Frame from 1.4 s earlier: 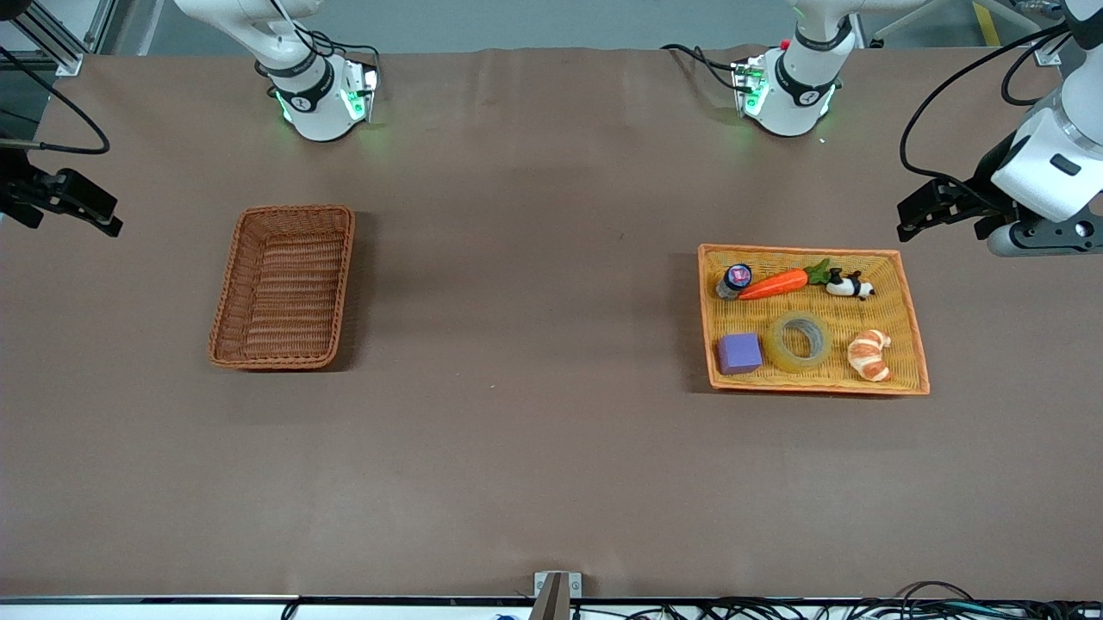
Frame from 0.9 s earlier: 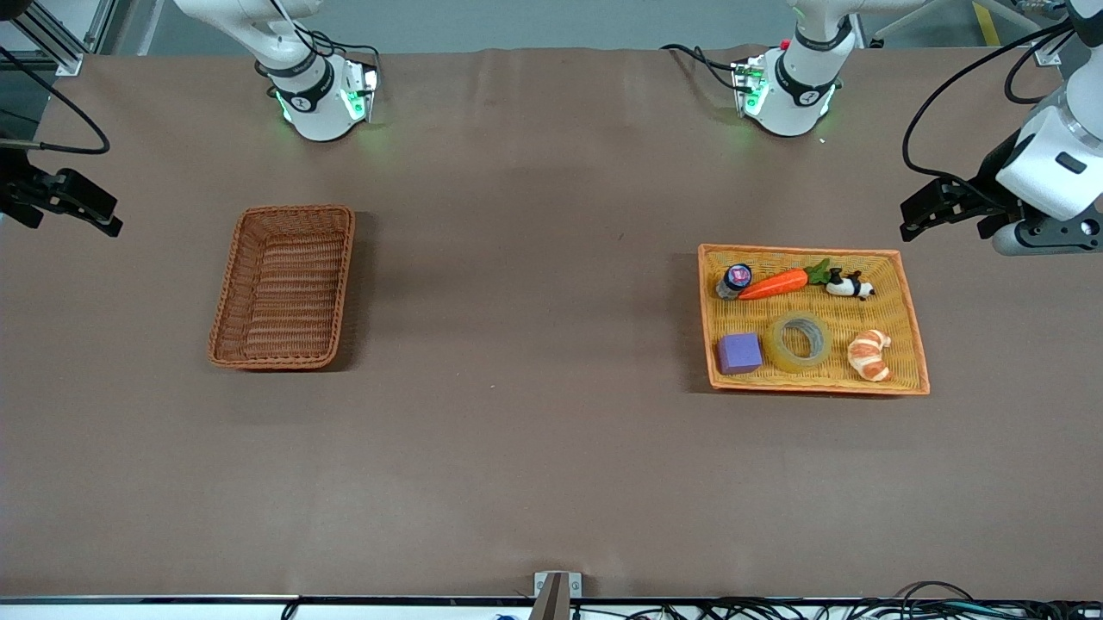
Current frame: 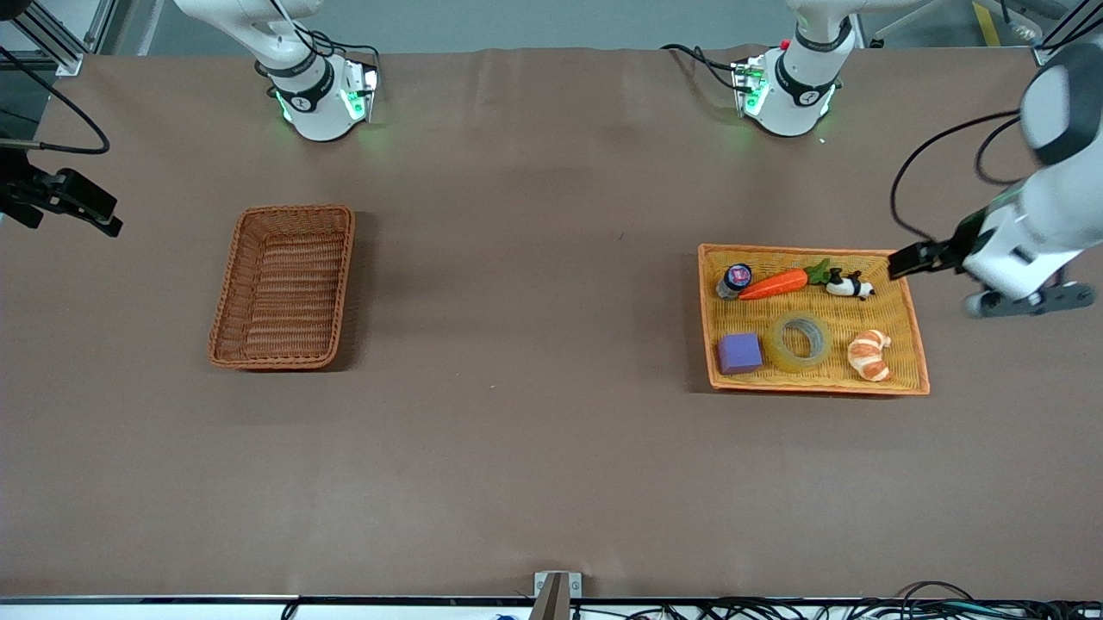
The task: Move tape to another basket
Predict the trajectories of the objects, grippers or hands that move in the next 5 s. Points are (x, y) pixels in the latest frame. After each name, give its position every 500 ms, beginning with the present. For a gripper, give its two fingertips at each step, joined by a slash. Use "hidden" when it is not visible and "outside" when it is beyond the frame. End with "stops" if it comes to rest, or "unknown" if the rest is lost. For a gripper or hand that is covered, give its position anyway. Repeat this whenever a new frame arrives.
yellowish tape roll: (796, 343) (796, 343) (796, 343) (796, 343) (788, 338) (761, 319) (673, 294) (585, 296) (518, 303) (475, 305) (467, 310)
robot's left gripper: (894, 273)/(955, 267) (842, 310)/(892, 305) (812, 337)/(856, 333) (810, 338)/(827, 336) (830, 344)/(841, 343) (806, 330)/(818, 331) (691, 301)/(702, 305) (598, 298)/(609, 301) (530, 307)/(540, 309) (485, 301)/(495, 304) (476, 294)/(511, 302)

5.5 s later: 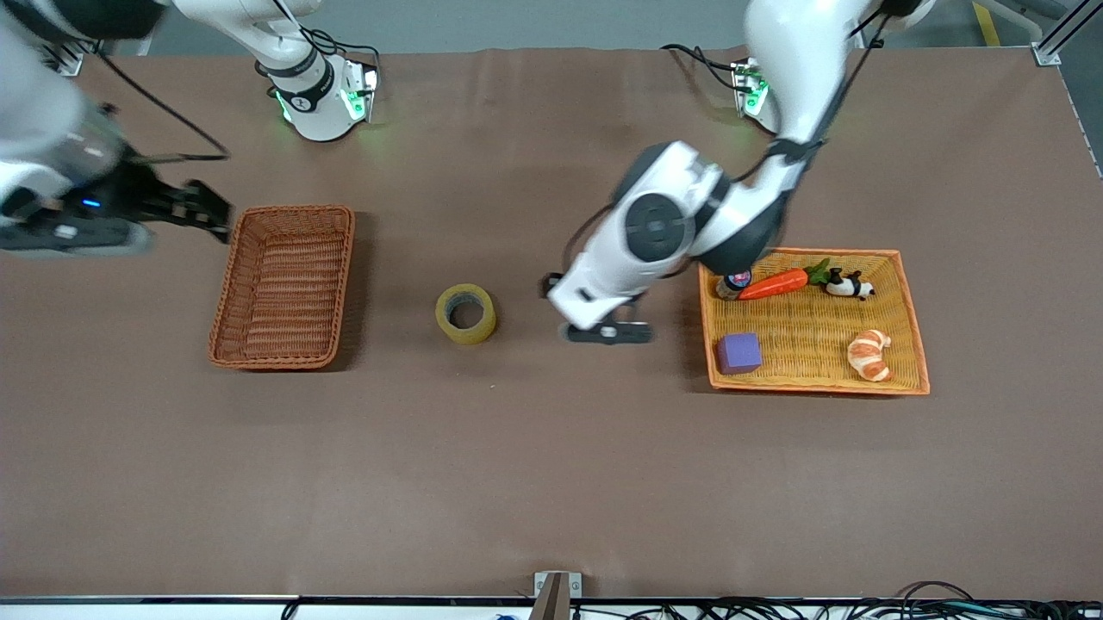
yellowish tape roll: (465, 313) (465, 313) (465, 313) (465, 313) (465, 313) (467, 313) (450, 320) (396, 325) (288, 298) (266, 293) (286, 288)
robot's left gripper: (558, 297)/(610, 298) (711, 290)/(772, 285) (809, 271)/(873, 266) (890, 239)/(956, 238) (890, 251)/(955, 250) (907, 260)/(971, 257) (898, 262)/(964, 260) (895, 263)/(961, 260) (892, 257)/(960, 258) (900, 252)/(969, 252) (901, 239)/(969, 237)
robot's right gripper: (156, 242)/(227, 238) (352, 294)/(408, 291) (410, 314)/(458, 309) (428, 306)/(472, 300) (424, 311)/(465, 308) (431, 319)/(461, 317) (438, 325)/(448, 326) (366, 328)/(378, 329) (234, 293)/(247, 292) (229, 293)/(240, 292) (258, 295)/(269, 294)

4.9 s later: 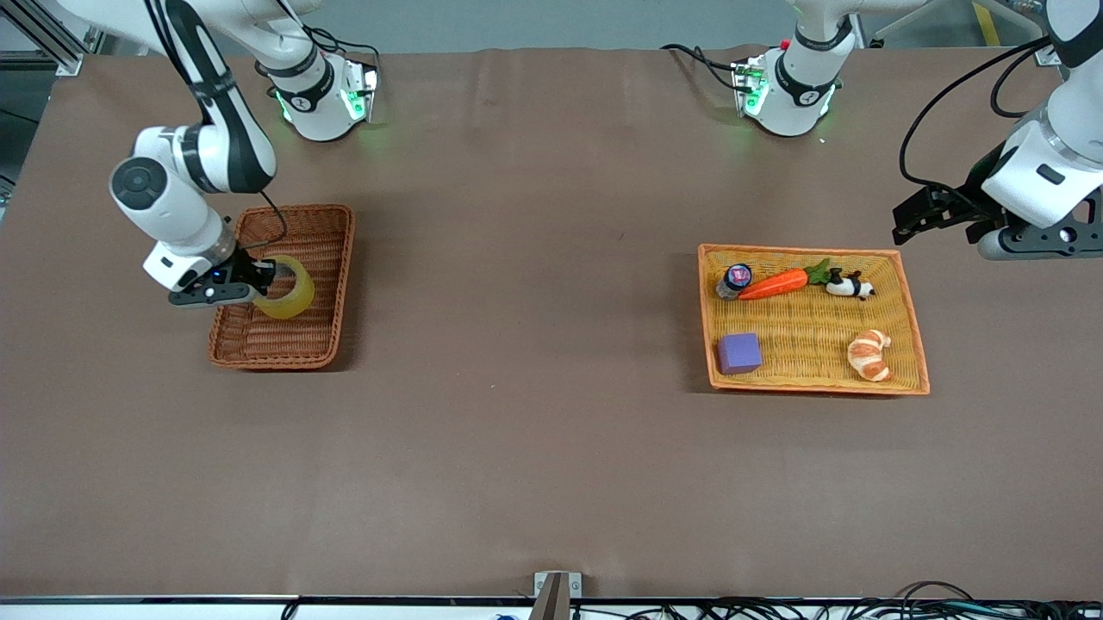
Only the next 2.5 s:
robot's left gripper: (898, 239)/(966, 238) (907, 240)/(976, 238) (916, 258)/(984, 254) (948, 262)/(1017, 256) stops
robot's right gripper: (251, 292)/(262, 291) (251, 300)/(275, 296) (153, 309)/(210, 309) (33, 258)/(107, 264) outside/(73, 237) (21, 226)/(96, 232)

